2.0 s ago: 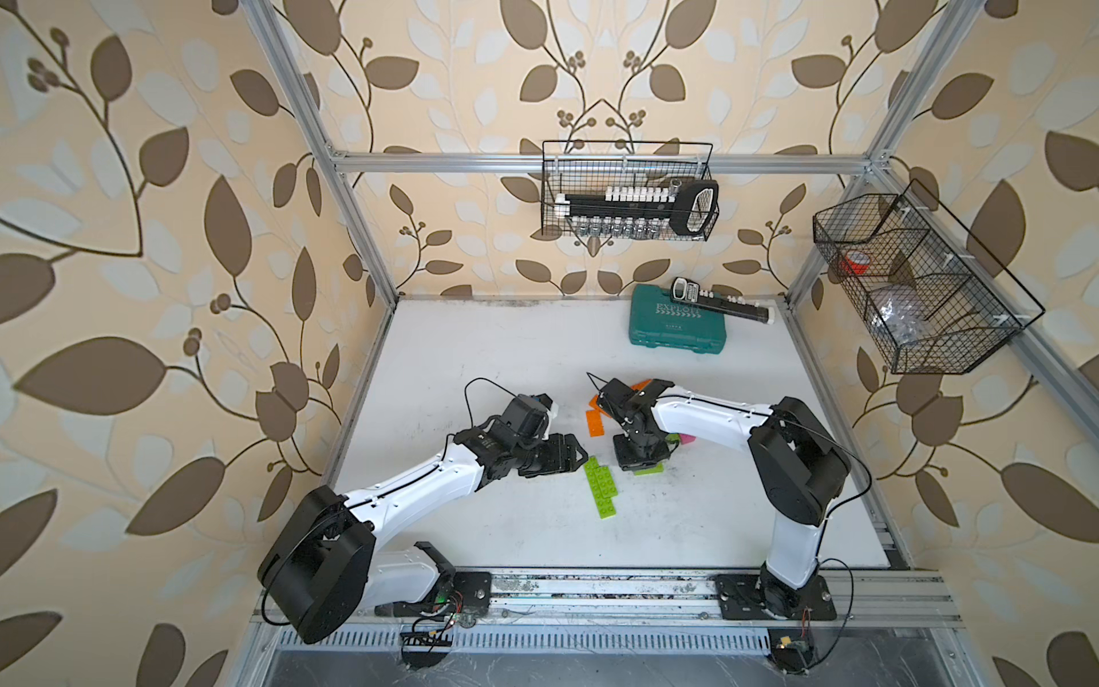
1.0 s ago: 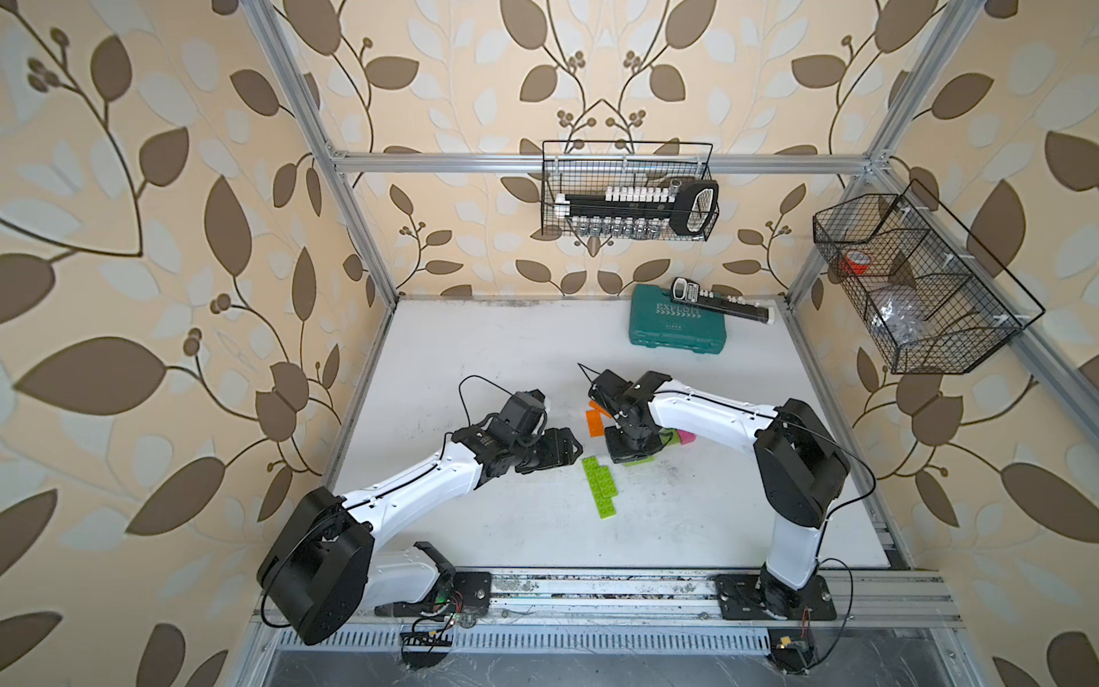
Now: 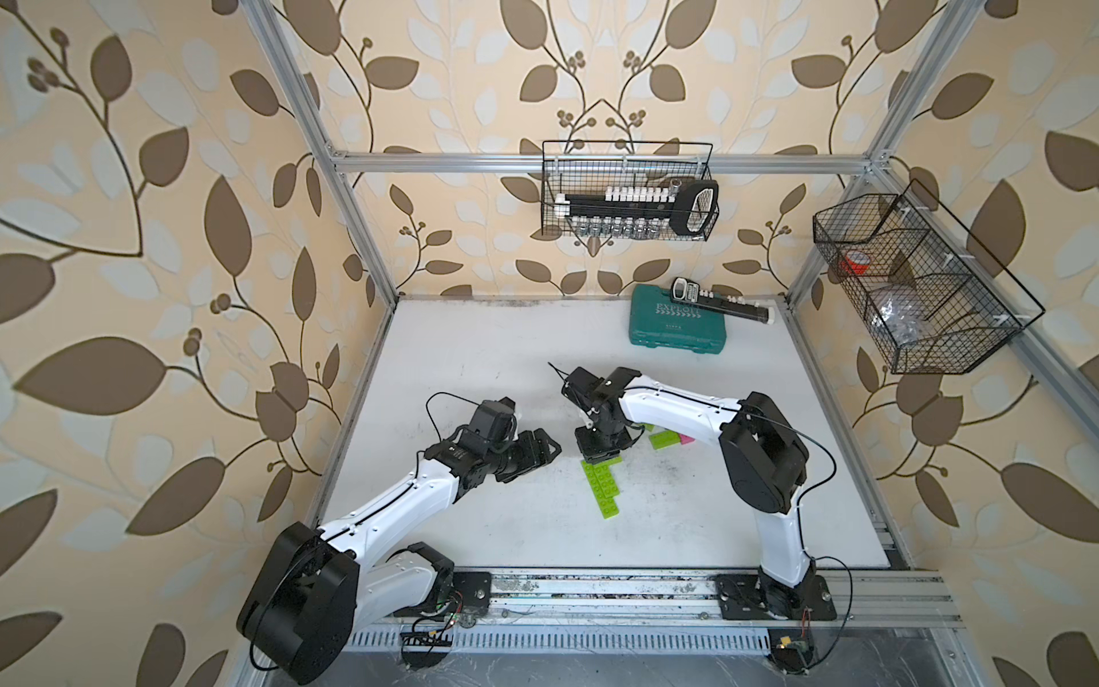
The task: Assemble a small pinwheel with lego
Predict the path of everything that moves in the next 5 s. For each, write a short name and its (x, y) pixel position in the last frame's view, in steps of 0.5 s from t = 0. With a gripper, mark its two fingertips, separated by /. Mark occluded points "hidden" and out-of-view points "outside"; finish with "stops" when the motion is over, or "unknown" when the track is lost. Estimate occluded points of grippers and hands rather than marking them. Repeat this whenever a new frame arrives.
robot's left gripper: (532, 462)/(559, 449) (532, 464)/(558, 451) (532, 463)/(558, 451) (531, 464)/(558, 451) (530, 472)/(559, 461) (531, 475)/(560, 465) stops

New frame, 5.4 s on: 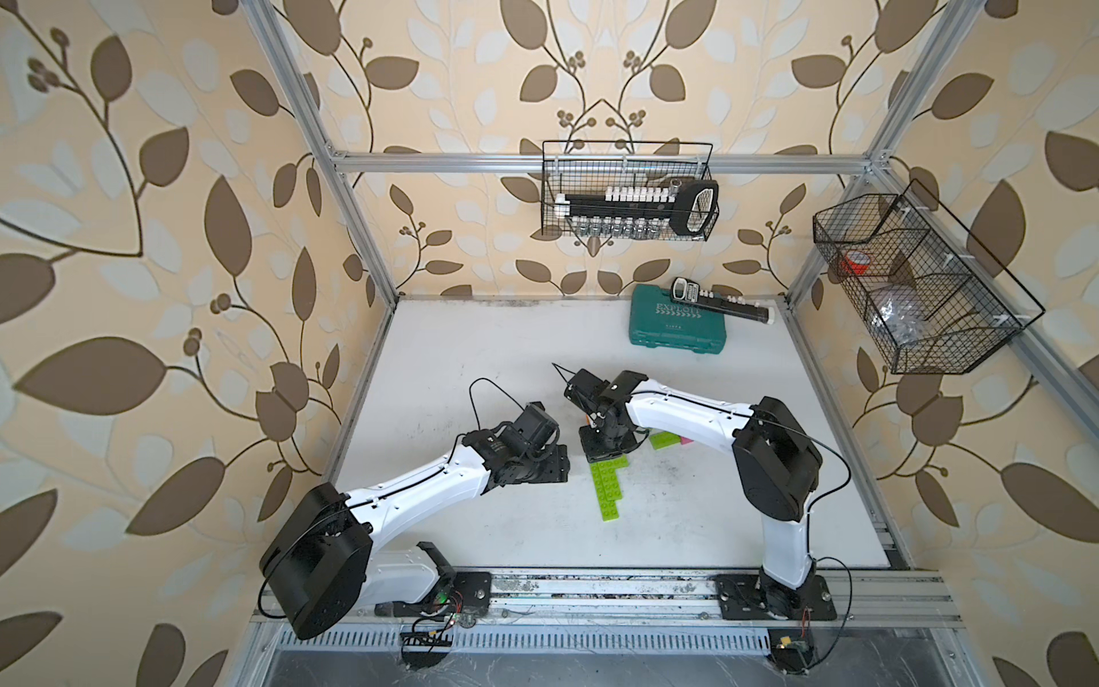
orange lego brick: hidden hidden (594, 423) hidden (594, 423) (594, 423) (595, 424) (598, 425) (593, 431) (590, 447) (587, 457)
robot's left gripper: (536, 468)/(568, 467) (536, 464)/(568, 460) (529, 451)/(563, 445) (562, 434)/(595, 433) (574, 430)/(602, 425) (556, 435)/(582, 426) (556, 435)/(581, 426) (553, 438)/(578, 429) (542, 457)/(570, 449) (534, 479)/(563, 471) (534, 480)/(564, 473)
robot's right gripper: (600, 457)/(600, 457) (601, 461)/(601, 461) (599, 451)/(607, 449) (645, 426)/(655, 425) (618, 430)/(625, 429) (600, 427)/(608, 426) (599, 428)/(604, 427) (603, 431)/(605, 431) (600, 435)/(602, 435) (589, 457)/(591, 457) (594, 465)/(596, 465)

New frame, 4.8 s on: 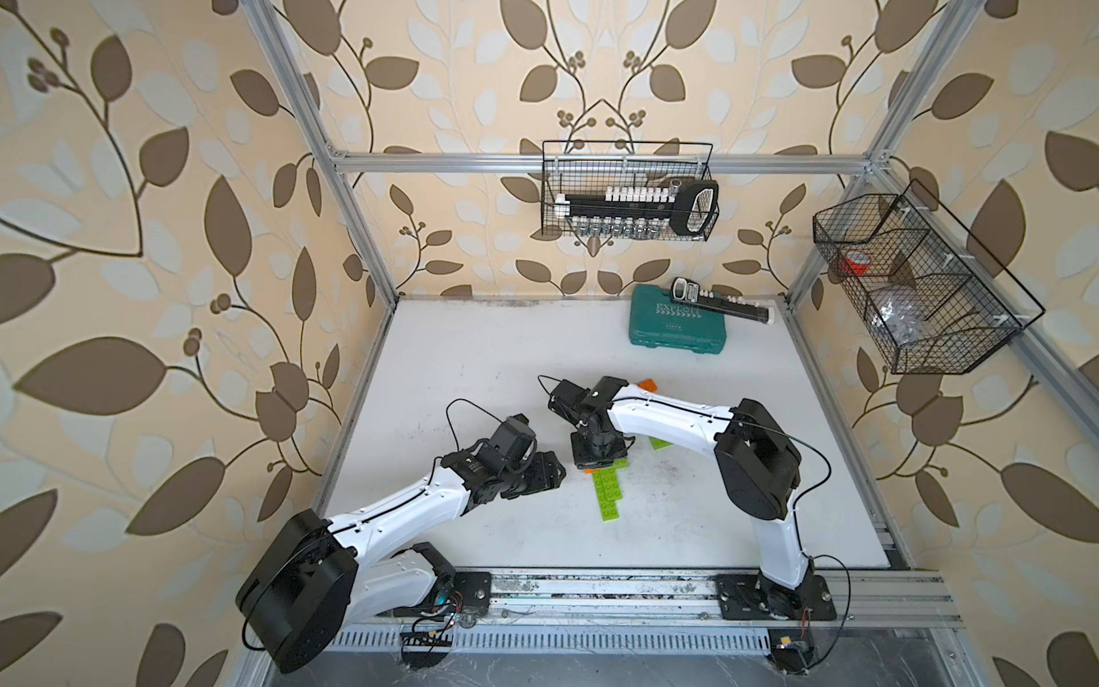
robot's left gripper: (534, 480)/(564, 473) (534, 481)/(563, 473) (534, 481)/(563, 474) (534, 482)/(563, 474) (534, 479)/(563, 470) (536, 454)/(560, 440) (535, 453)/(559, 438) (532, 454)/(557, 439) (531, 455)/(556, 441) (548, 459)/(577, 453) (561, 434)/(590, 430)
robot's right gripper: (595, 466)/(597, 465) (593, 465)/(595, 465) (594, 466)/(595, 466) (594, 466)/(595, 466) (595, 466)/(596, 466) (596, 470)/(597, 470) (596, 470)/(596, 470) (599, 468)/(603, 467) (598, 468)/(604, 467) (612, 444)/(620, 444) (625, 423)/(633, 424)

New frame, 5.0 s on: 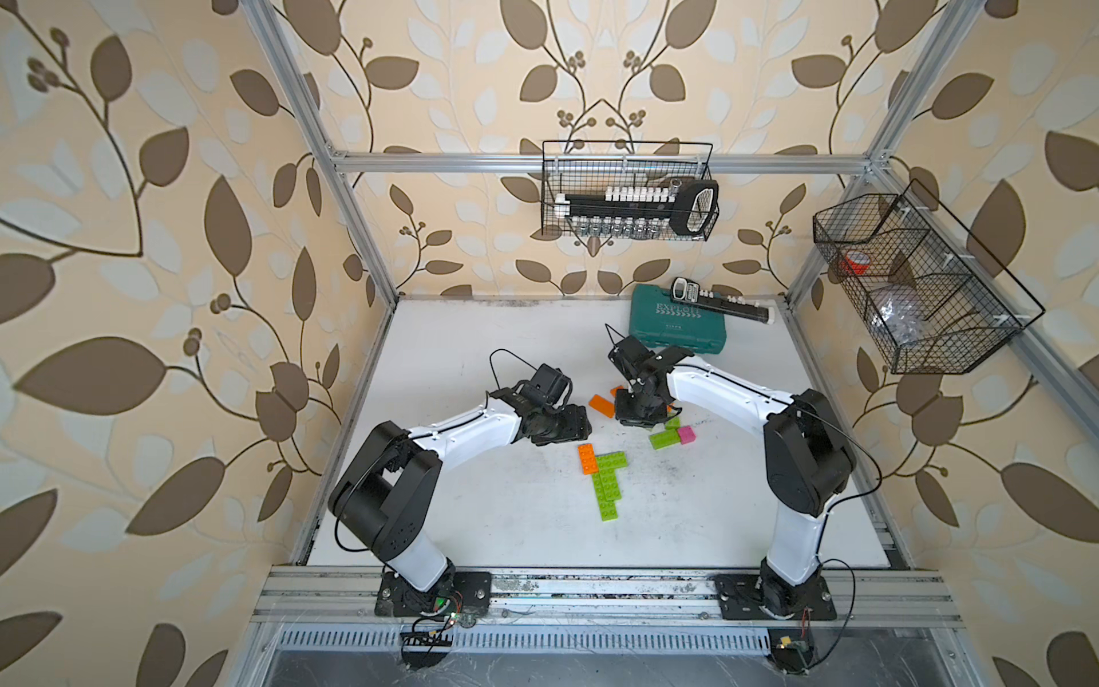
robot's left gripper: (561, 434)/(590, 430) (540, 399)/(565, 388) (542, 400)/(566, 389) (533, 419)/(558, 408) (548, 437)/(576, 431) (562, 432)/(591, 428) stops
robot's right gripper: (625, 423)/(633, 424) (594, 394)/(608, 397) (585, 393)/(599, 395) (584, 401)/(596, 403) (592, 401)/(604, 402) (608, 405)/(617, 404) (611, 415)/(619, 414) stops

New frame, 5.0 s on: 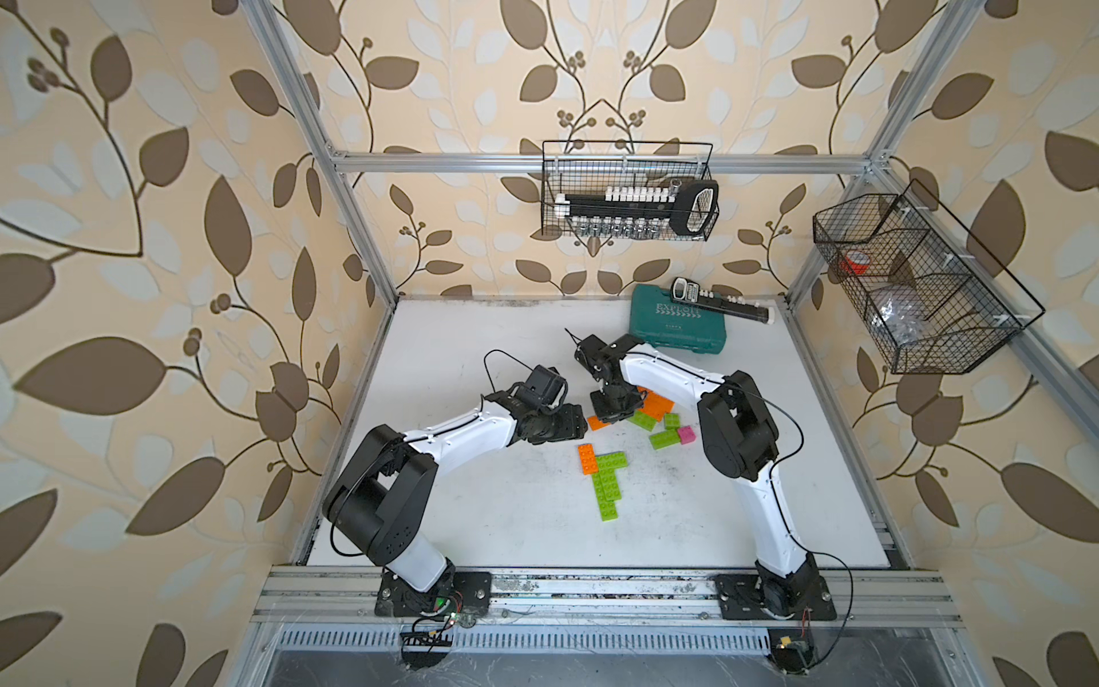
orange lego brick: (601, 421) (601, 417) (601, 417) (602, 417) (594, 450) (585, 482) stops
robot's left gripper: (557, 431)/(586, 427) (557, 431)/(586, 427) (557, 430)/(585, 426) (555, 432)/(584, 427) (538, 464)/(568, 458) (528, 491)/(557, 482) stops
robot's right gripper: (614, 420)/(619, 419) (613, 417)/(617, 416) (613, 415)/(615, 415) (613, 416)/(615, 416) (615, 430)/(617, 429) (599, 480)/(600, 480) stops

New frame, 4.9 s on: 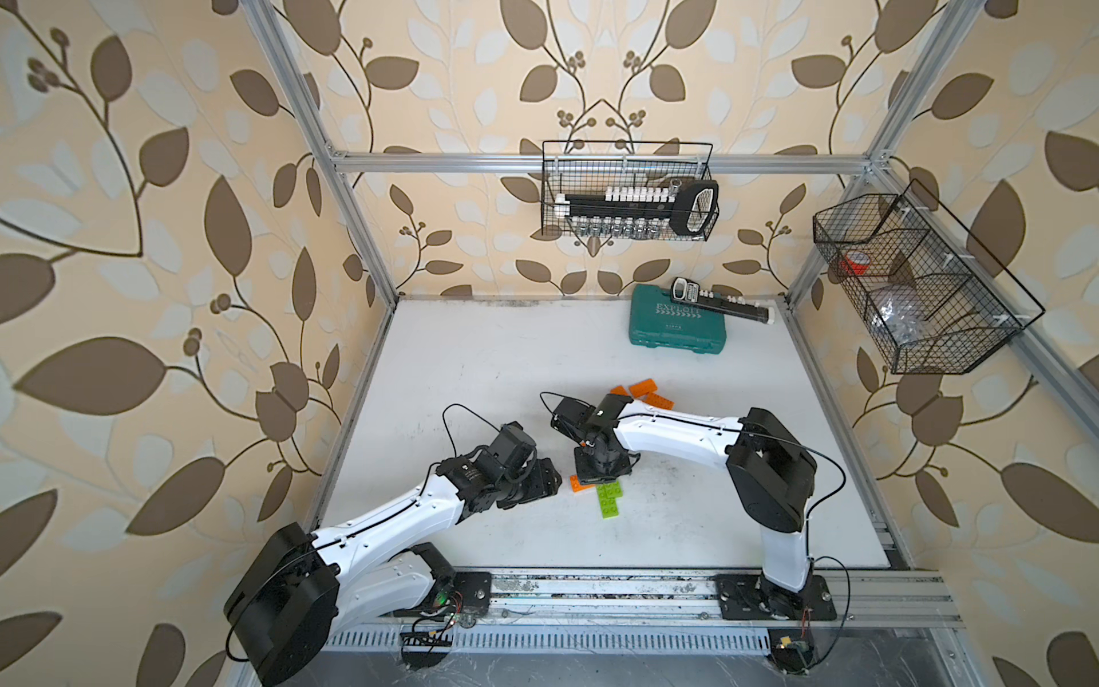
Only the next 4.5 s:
robot's left gripper: (529, 490)/(559, 480) (532, 486)/(561, 477) (538, 475)/(567, 466) (537, 474)/(565, 465) (537, 474)/(565, 465) (536, 471)/(565, 463) (565, 459)/(596, 459) (613, 446)/(644, 451) (634, 457)/(665, 467) (632, 456)/(663, 467)
robot's right gripper: (599, 480)/(599, 480) (600, 480)/(600, 480) (601, 480)/(602, 480) (601, 480)/(602, 480) (601, 481)/(604, 481) (600, 478)/(606, 478) (626, 453)/(634, 454) (680, 426)/(693, 429) stops

